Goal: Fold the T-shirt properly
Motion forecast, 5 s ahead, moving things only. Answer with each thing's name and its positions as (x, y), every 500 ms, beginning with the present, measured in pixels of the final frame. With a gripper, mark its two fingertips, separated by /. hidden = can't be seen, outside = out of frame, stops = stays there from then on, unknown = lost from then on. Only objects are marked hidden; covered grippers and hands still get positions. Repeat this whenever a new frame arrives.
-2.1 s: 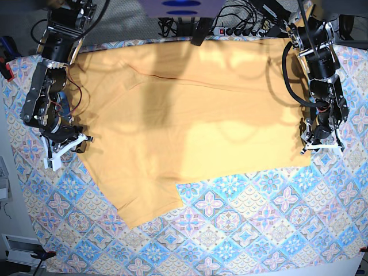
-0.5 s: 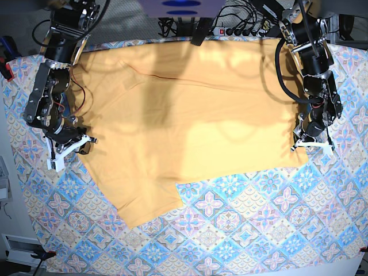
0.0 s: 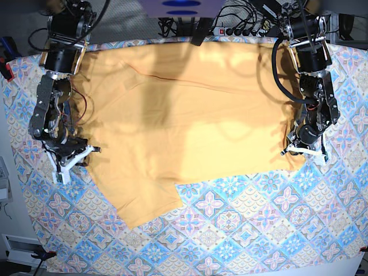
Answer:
robot's left gripper: (287, 149)/(287, 150) (289, 146)/(288, 147) (288, 146)/(287, 147) (287, 143)/(287, 143) (287, 142)/(287, 143) (287, 140)/(286, 140) stops
robot's right gripper: (88, 155)/(84, 154) (88, 166)/(84, 165) (97, 167)/(86, 165) (101, 159)/(91, 158) (91, 159)/(81, 158) (94, 152)/(88, 151) (99, 150)/(98, 150) (99, 149)/(99, 149) (85, 156)/(79, 155) (95, 159)/(87, 158) (100, 155)/(98, 155)

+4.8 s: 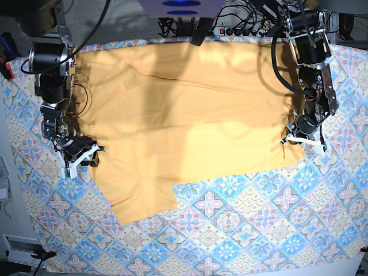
yellow T-shirt: (180, 116) (180, 116) (180, 116) (180, 116) (180, 116) (180, 116) (180, 116) (179, 114) (179, 111) (177, 108) (173, 100)
robot's left gripper: (287, 138)/(286, 139) (287, 139)/(286, 139) (288, 138)/(287, 139) (287, 139)/(287, 139) (287, 138)/(287, 139) (287, 139)/(287, 139) (287, 139)/(287, 139) (289, 139)/(288, 140) (293, 135)/(293, 135) (303, 129)/(302, 129) (308, 119)/(308, 120)
robot's right gripper: (100, 156)/(92, 155) (99, 155)/(99, 155) (82, 148)/(82, 148) (88, 155)/(81, 155) (92, 155)/(85, 153) (104, 153)/(100, 153) (96, 151)/(95, 151) (88, 144)/(87, 144) (78, 149)/(77, 149) (80, 160)/(80, 160) (69, 144)/(68, 144)

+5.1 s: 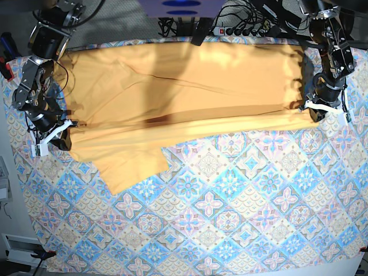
yellow T-shirt: (173, 98) (168, 93) stops
robot's left gripper: (310, 117)/(310, 117) (307, 99)/(306, 99) (303, 89)/(303, 89) (297, 77)/(296, 78) (300, 76)/(292, 78) (299, 73)/(291, 75) (299, 77)/(291, 78) (298, 79)/(289, 82) (297, 75)/(278, 80) stops
robot's right gripper: (68, 141)/(67, 141) (65, 135)/(64, 135) (67, 128)/(66, 128) (67, 124)/(66, 124) (75, 122)/(74, 122) (65, 129)/(60, 129) (98, 160)/(92, 160) (102, 166)/(95, 165) (101, 166)/(92, 164) (110, 166)/(102, 166) (111, 158)/(104, 158)

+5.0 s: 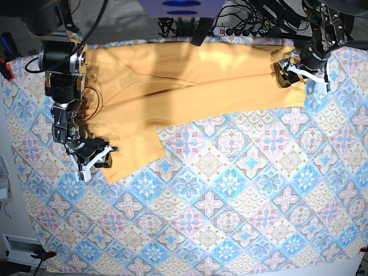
yellow T-shirt: (167, 91) (167, 91) (171, 88) (173, 86) (176, 83) stops
robot's left gripper: (297, 74)/(277, 79) (310, 75)/(291, 82) (310, 76)/(291, 83) (310, 76)/(291, 83) (310, 78)/(291, 85) (309, 79)/(291, 86) (309, 78)/(291, 85) (312, 79)/(294, 86) (307, 85)/(288, 90) (305, 80)/(287, 86) (299, 81)/(280, 86)
robot's right gripper: (111, 158)/(104, 158) (106, 153)/(106, 153) (91, 135)/(91, 135) (83, 108)/(83, 108) (71, 98)/(71, 98) (88, 90)/(87, 90) (70, 100)/(63, 101) (111, 98)/(104, 102) (132, 90)/(126, 94) stops

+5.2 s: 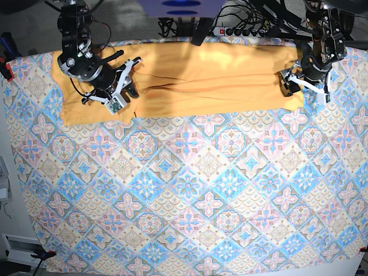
yellow T-shirt: (178, 81) (177, 81) (175, 83) (174, 89) (158, 88) (151, 87) stops
robot's left gripper: (293, 82)/(274, 86) (288, 79)/(271, 83) (281, 86)/(279, 87) (278, 106)/(276, 107) (219, 106)/(217, 106) (195, 99)/(193, 99) (185, 93)/(180, 92) (191, 104)/(182, 100) (223, 92)/(213, 89) (221, 91)/(212, 88) (246, 91)/(237, 91)
robot's right gripper: (133, 90)/(126, 94) (133, 90)/(126, 95) (132, 90)/(126, 95) (132, 91)/(126, 95) (124, 93)/(118, 97) (121, 94)/(114, 98) (120, 95)/(114, 98) (120, 96)/(114, 100) (120, 97)/(114, 101) (107, 101)/(100, 105) (107, 97)/(100, 100)

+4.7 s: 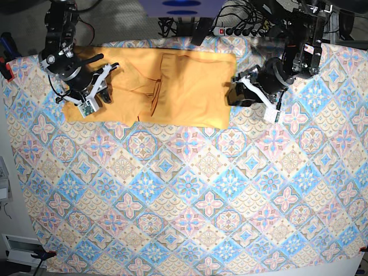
yellow T-shirt: (149, 87) (149, 87) (149, 87) (149, 87) (154, 86) (162, 86) stops
robot's left gripper: (235, 98)/(226, 96) (248, 92)/(232, 91) (233, 91)/(216, 88) (223, 87)/(216, 86) (221, 88)/(219, 87) (238, 84)/(236, 84) stops
robot's right gripper: (107, 96)/(100, 99) (107, 97)/(100, 100) (107, 97)/(100, 100) (106, 97)/(100, 100) (107, 96)/(100, 100) (76, 95)/(68, 98) (75, 93)/(64, 94) (83, 88)/(69, 90) (94, 92)/(79, 95) (95, 85)/(81, 87) (101, 84)/(87, 86)

